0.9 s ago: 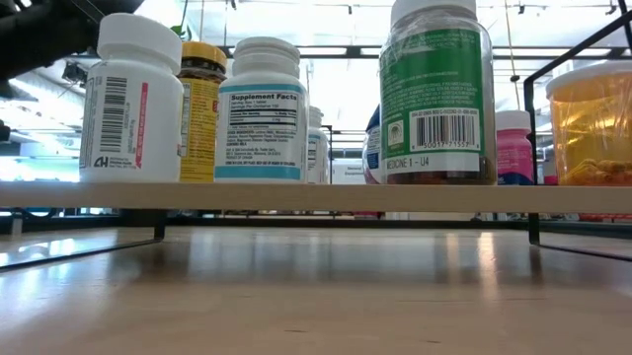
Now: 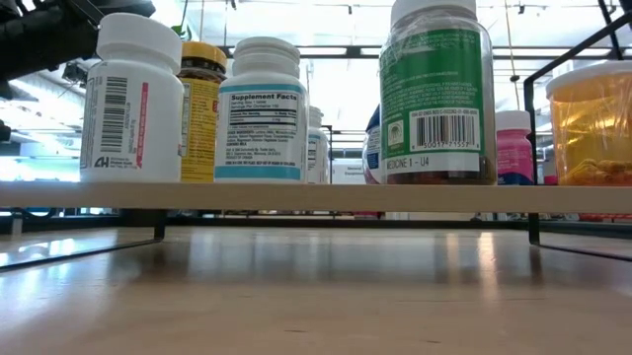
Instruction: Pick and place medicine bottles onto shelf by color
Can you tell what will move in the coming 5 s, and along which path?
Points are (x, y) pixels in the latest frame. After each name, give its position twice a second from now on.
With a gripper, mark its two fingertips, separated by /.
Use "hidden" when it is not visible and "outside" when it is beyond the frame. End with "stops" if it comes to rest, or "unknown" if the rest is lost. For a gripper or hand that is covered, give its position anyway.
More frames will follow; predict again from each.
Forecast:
robot's right gripper: outside (428, 40)/(428, 43) (496, 70)/(495, 73) (494, 106)/(494, 109) (481, 105)/(480, 107) (482, 102)/(482, 102) (482, 99)/(482, 100) (487, 32)/(487, 32) outside outside outside

